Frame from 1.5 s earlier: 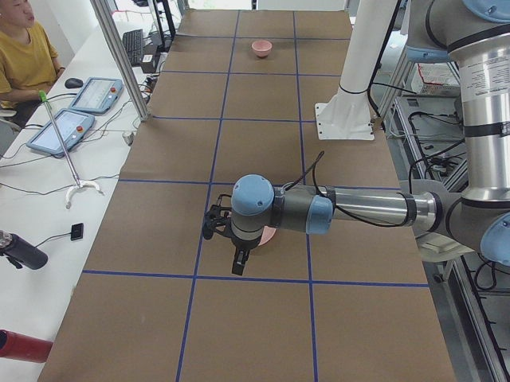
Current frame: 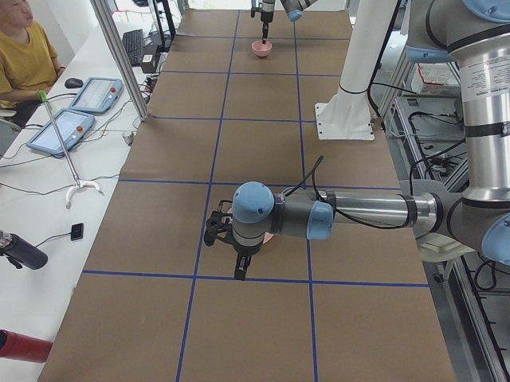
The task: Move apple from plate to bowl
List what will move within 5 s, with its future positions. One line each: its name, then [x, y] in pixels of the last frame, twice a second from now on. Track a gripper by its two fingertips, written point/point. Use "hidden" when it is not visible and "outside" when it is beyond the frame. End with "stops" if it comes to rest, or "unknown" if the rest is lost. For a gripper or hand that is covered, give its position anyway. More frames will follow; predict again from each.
small pink bowl: [261, 49] [259, 49] [254, 51] [242, 58] [244, 81] [247, 104] [248, 108] [250, 110] stops
robot's left gripper: [241, 274]/[249, 245] [242, 275]/[249, 246] [242, 275]/[249, 246] [242, 276]/[249, 247] [243, 278]/[250, 249] [243, 279]/[250, 250] [243, 279]/[250, 250] [243, 279]/[250, 250] [243, 279]/[250, 250] [230, 269]/[239, 241] [225, 264]/[236, 237]
robot's right gripper: [264, 45]/[264, 41] [263, 45]/[263, 45] [254, 46]/[254, 45] [244, 52]/[244, 52] [248, 78]/[248, 78] [252, 99]/[252, 99] [255, 106]/[256, 106] [256, 107]/[256, 107] [251, 107]/[255, 101] [239, 80]/[244, 73] [227, 51]/[229, 43]

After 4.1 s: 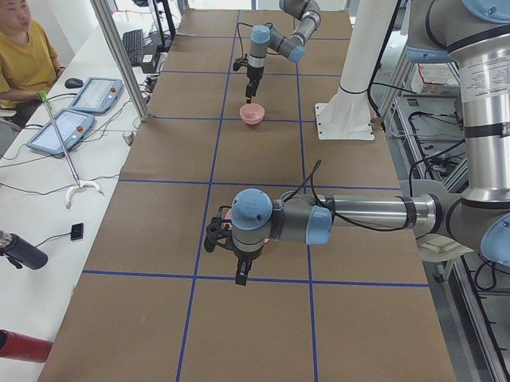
red apple: hidden hidden hidden hidden [249, 209] [249, 209] [249, 209] [249, 209] [249, 209] [249, 209] [252, 185]
robot's left gripper: [242, 278]/[249, 249] [228, 268]/[237, 240] [225, 262]/[236, 235] [224, 249]/[234, 223] [228, 234]/[236, 211] [234, 215]/[240, 195] [240, 212]/[246, 194] [245, 214]/[251, 196] [246, 218]/[253, 201] [247, 221]/[253, 204] [248, 217]/[253, 201]
robot's right gripper: [249, 104]/[253, 98] [237, 76]/[241, 68] [227, 45]/[228, 37] [239, 21]/[236, 14] [249, 14]/[246, 7] stops

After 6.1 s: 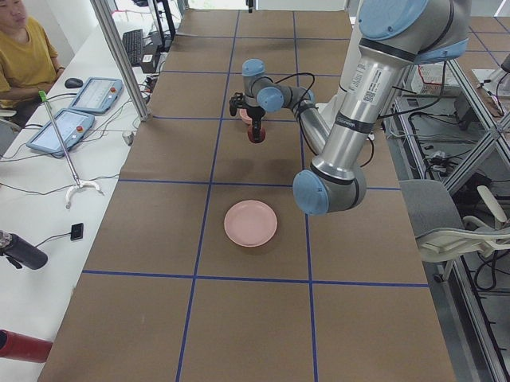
red apple: [257, 134] [255, 124] [253, 114] stops
robot's left gripper: [257, 142]/[258, 130] [258, 119]/[257, 108] [253, 115]/[252, 104] [255, 116]/[254, 105] [255, 116]/[255, 105] [253, 115]/[253, 103] [257, 119]/[258, 106] [254, 142]/[259, 129] [233, 183]/[244, 167] [230, 249]/[239, 225] [234, 271]/[239, 242]
robot's right gripper: [251, 14]/[248, 7] [251, 15]/[249, 8] [251, 15]/[249, 8] [251, 15]/[249, 8] [251, 15]/[249, 8] [251, 15]/[249, 8] [251, 15]/[249, 8] [253, 13]/[252, 6] [256, 9]/[256, 2] stops

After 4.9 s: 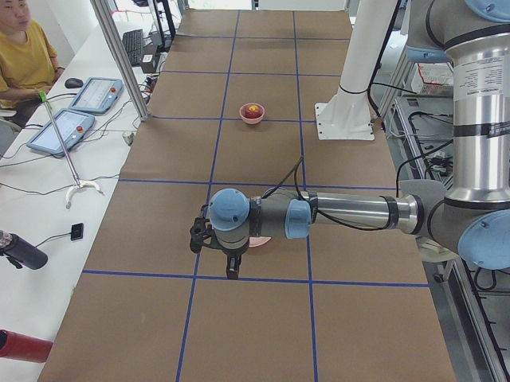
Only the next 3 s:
robot's left gripper: [235, 271]/[239, 242] [231, 268]/[236, 239] [235, 274]/[240, 245] [234, 282]/[240, 252] [235, 283]/[241, 253] stops

